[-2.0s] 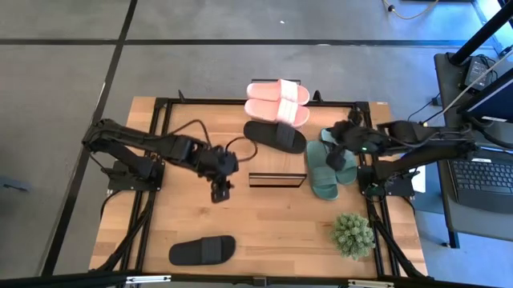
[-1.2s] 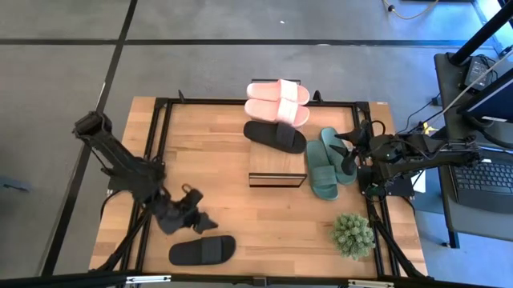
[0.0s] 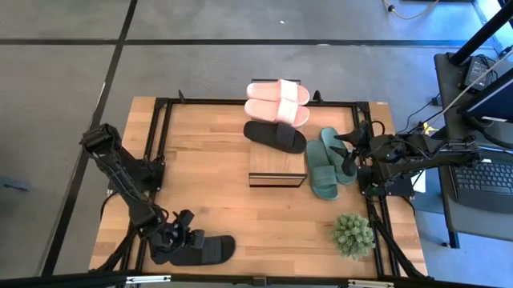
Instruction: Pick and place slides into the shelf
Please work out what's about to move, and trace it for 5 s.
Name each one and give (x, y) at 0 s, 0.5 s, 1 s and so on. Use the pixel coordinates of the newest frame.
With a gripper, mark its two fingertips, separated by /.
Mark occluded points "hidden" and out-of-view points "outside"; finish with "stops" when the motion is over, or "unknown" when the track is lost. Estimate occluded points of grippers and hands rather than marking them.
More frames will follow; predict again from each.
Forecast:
black slide sandal: (202, 250) (202, 250) (202, 250) (210, 248) (214, 248) (216, 249) (216, 249) (216, 249) (216, 249) (218, 250) (219, 251)
robot's left gripper: (202, 243)/(210, 244) (201, 241)/(208, 242) (207, 247)/(214, 248) (218, 248)/(225, 249) (223, 244)/(230, 245) (219, 249)/(226, 251) (219, 248)/(226, 251) (219, 248)/(226, 250) (222, 245)/(229, 247) (225, 245)/(229, 246) (227, 248)/(228, 248)

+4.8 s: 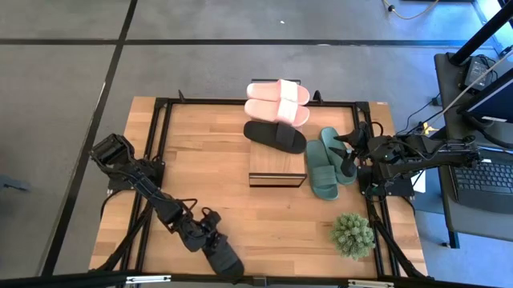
black slide sandal: (220, 251) (219, 251) (238, 211) (255, 172) (258, 158) (260, 146) (260, 145) (260, 143) (261, 146) stops
robot's left gripper: (227, 247)/(228, 248) (229, 248)/(229, 249) (249, 221)/(249, 221) (254, 172)/(254, 172) (259, 155)/(259, 155) (260, 145)/(260, 145) stops
robot's right gripper: (330, 148)/(334, 139) (330, 148)/(334, 139) (330, 148)/(334, 139) (327, 146)/(331, 137) (323, 142)/(327, 133) (302, 151)/(304, 142) (291, 157)/(293, 147) (290, 158)/(292, 148) (291, 165)/(291, 153) (292, 173)/(291, 155) (291, 165)/(291, 151)

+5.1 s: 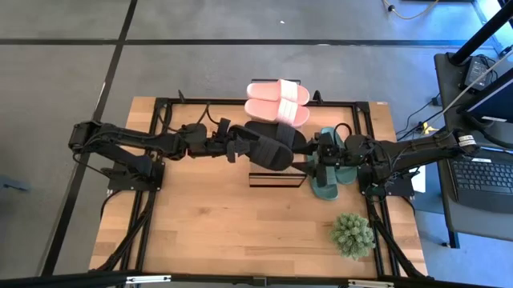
black slide sandal: (261, 148) (261, 148) (261, 147) (264, 146) (270, 148) (276, 150) (278, 153) (277, 156) (277, 159) stops
robot's left gripper: (260, 144)/(260, 144) (260, 145)/(260, 145) (260, 144)/(260, 145) (260, 149)/(260, 154) (252, 159)/(248, 169) (242, 178)/(235, 191) (241, 181)/(234, 193) (240, 179)/(234, 191) (240, 179)/(234, 191) (242, 174)/(237, 186) (242, 173)/(237, 186)
robot's right gripper: (291, 164)/(291, 150) (284, 163)/(285, 152) (285, 158)/(285, 155) (285, 159)/(285, 157) (296, 153)/(296, 151) (307, 150)/(307, 150) (307, 145)/(307, 145) (304, 150)/(304, 151) (304, 152)/(304, 152) (303, 156)/(304, 156) (304, 157)/(305, 157)

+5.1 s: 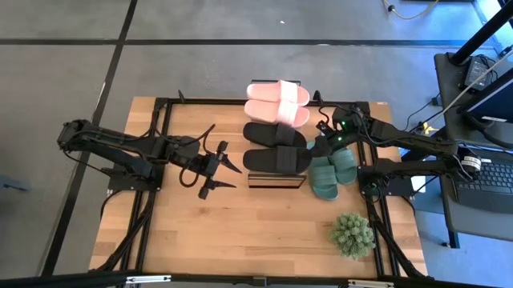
black slide sandal: (277, 160) (277, 160) (277, 160) (277, 160) (277, 160) (277, 160) (274, 161) (271, 161) (268, 161) stops
robot's right gripper: (304, 157)/(305, 157) (304, 157)/(305, 156) (304, 158)/(306, 157) (311, 153)/(314, 150) (308, 148)/(310, 137) (305, 163)/(303, 148) (297, 167)/(295, 153) (291, 168)/(290, 154) (289, 173)/(287, 158) stops

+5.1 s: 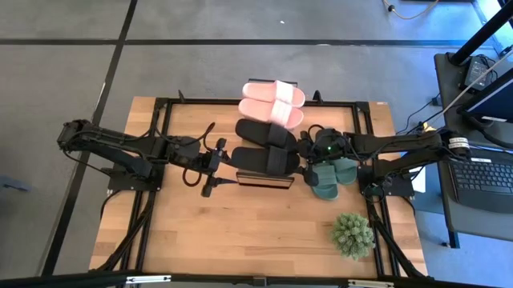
black slide sandal: (265, 161) (264, 160) (264, 160) (264, 160) (266, 161) (270, 162) (275, 162) stops
robot's left gripper: (242, 169)/(238, 182) (242, 169)/(238, 182) (242, 150)/(243, 162) (252, 151)/(254, 162) (252, 156)/(254, 167) (255, 158)/(257, 168) (257, 156)/(258, 166) (255, 155)/(256, 166) (260, 159)/(260, 170) (258, 162)/(259, 172) (257, 163)/(258, 173)
robot's right gripper: (287, 172)/(286, 157) (286, 172)/(285, 157) (286, 172)/(285, 157) (286, 172)/(285, 157) (286, 172)/(285, 157) (287, 172)/(286, 157) (297, 167)/(297, 152) stops

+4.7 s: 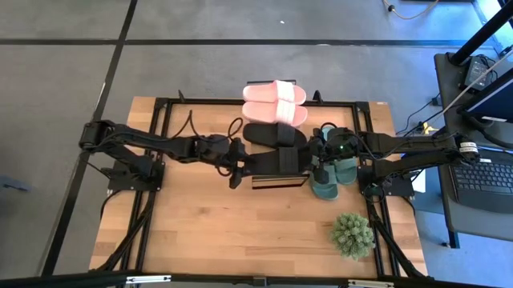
robot's left gripper: (257, 163)/(258, 173) (257, 163)/(258, 173) (257, 164)/(258, 174) (257, 161)/(257, 171) (253, 156)/(252, 168) (252, 161)/(251, 173) (252, 161)/(251, 173) (252, 162)/(250, 174) (248, 165)/(247, 177) stops
robot's right gripper: (297, 166)/(297, 151) (299, 166)/(298, 150) (307, 162)/(306, 146) (308, 162)/(308, 146) (306, 161)/(307, 145) (303, 166)/(304, 151) (308, 159)/(309, 143) (338, 162)/(345, 150) (343, 169)/(348, 155) (332, 172)/(338, 159) (337, 177)/(344, 164)

